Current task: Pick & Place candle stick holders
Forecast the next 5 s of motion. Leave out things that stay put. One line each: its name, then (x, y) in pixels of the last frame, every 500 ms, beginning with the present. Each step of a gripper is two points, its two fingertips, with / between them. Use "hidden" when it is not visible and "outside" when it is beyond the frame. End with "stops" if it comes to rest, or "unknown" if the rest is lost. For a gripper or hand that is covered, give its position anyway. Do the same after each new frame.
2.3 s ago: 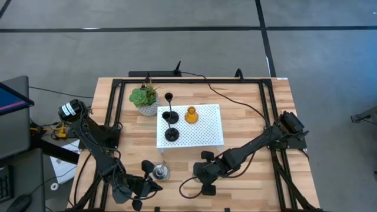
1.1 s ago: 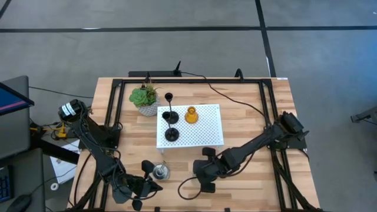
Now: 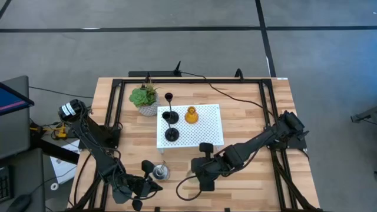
green glass candle holder: (193, 174) (192, 154) hidden hidden hidden hidden hidden (193, 133) stops
robot's left gripper: (162, 188)/(162, 188) (162, 188)/(162, 188) (162, 188)/(162, 188) (162, 188)/(162, 188) (162, 188)/(162, 188) (162, 188)/(162, 188) (162, 188)/(162, 188) (162, 188)/(162, 188) (163, 185)/(163, 185) (163, 185)/(163, 185) (164, 162)/(164, 163)
robot's right gripper: (196, 168)/(196, 168) (196, 148)/(196, 148) (192, 130)/(192, 130) (192, 128)/(192, 128) (191, 129)/(191, 129) (191, 131)/(191, 131) (190, 134)/(191, 128) (198, 138)/(199, 133) (210, 148)/(210, 148) (205, 162)/(205, 162) (216, 152)/(216, 152)

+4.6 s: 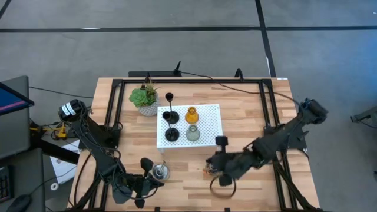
robot's left gripper: (164, 184)/(164, 184) (162, 158)/(162, 158) (156, 153)/(157, 153) (159, 148)/(159, 149) (160, 143)/(160, 143) (159, 150)/(159, 150) (162, 160)/(162, 160) (173, 167)/(173, 167) (187, 165)/(187, 165) (193, 167)/(193, 168) (193, 167)/(193, 167)
robot's right gripper: (206, 161)/(206, 161) (217, 151)/(217, 151) (218, 151)/(218, 151) (218, 146)/(218, 146) (216, 147)/(216, 147) (219, 151)/(219, 151) (223, 156)/(223, 156) (226, 163)/(226, 163) (226, 169)/(226, 169) stops

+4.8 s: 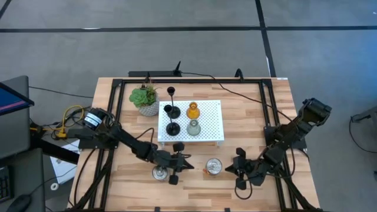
silver-lidded jar with orange label: (214, 167) (214, 167) (213, 166) (210, 165) (209, 165) (209, 165) (209, 165) (207, 162) stops
robot's right gripper: (225, 170)/(225, 170) (224, 167)/(224, 167) (223, 172)/(224, 162) (217, 176)/(218, 162) (218, 181)/(218, 167) (228, 183)/(227, 173) (225, 181)/(222, 169) (218, 181)/(213, 169) (213, 175)/(209, 163) (212, 173)/(208, 161) (215, 173)/(212, 162)

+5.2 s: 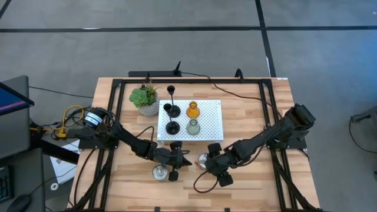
silver-lidded jar with orange label: (206, 161) (203, 164) (204, 163) (205, 162) (209, 162) (214, 162) (212, 161) (211, 148) hidden hidden (209, 112)
robot's right gripper: (214, 175)/(211, 163) (211, 177)/(207, 166) (210, 170)/(209, 166) (210, 168)/(210, 168) (211, 170)/(211, 170) (215, 168)/(215, 168) (214, 168)/(214, 168) (215, 155)/(215, 155) (210, 127)/(210, 127) (210, 114)/(210, 114) (210, 112)/(210, 112)

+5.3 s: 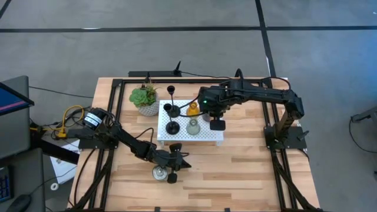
robot's left gripper: (191, 167)/(190, 167) (191, 167)/(190, 167) (191, 166)/(190, 167) (191, 166)/(190, 167) (191, 166)/(191, 167) (193, 166)/(193, 166) (179, 170)/(179, 171) (165, 187)/(165, 187) (158, 179)/(158, 179) (164, 173)/(164, 173) (165, 180)/(165, 181)
robot's right gripper: (210, 112)/(210, 112) (211, 113)/(211, 113) (210, 116)/(210, 112) (213, 117)/(213, 111) (228, 138)/(227, 134) (242, 154)/(242, 154) (230, 168)/(230, 168) (213, 169)/(213, 169) (205, 175)/(205, 175) (207, 179)/(207, 179) (207, 179)/(207, 179)

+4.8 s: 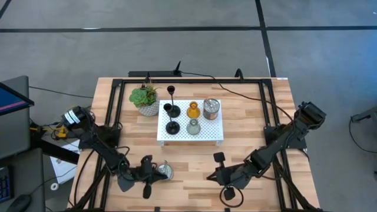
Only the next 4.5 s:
silver-lidded glass jar: (165, 172) (165, 172) (165, 172) (170, 175) (174, 178) (177, 188) stops
robot's left gripper: (166, 177)/(166, 177) (158, 181)/(158, 181) (155, 180)/(155, 180) (158, 170)/(158, 170) (172, 169)/(172, 169) (167, 182)/(167, 182) (162, 187)/(162, 187) (163, 188)/(163, 188) (163, 188)/(163, 188) (166, 195)/(166, 195)

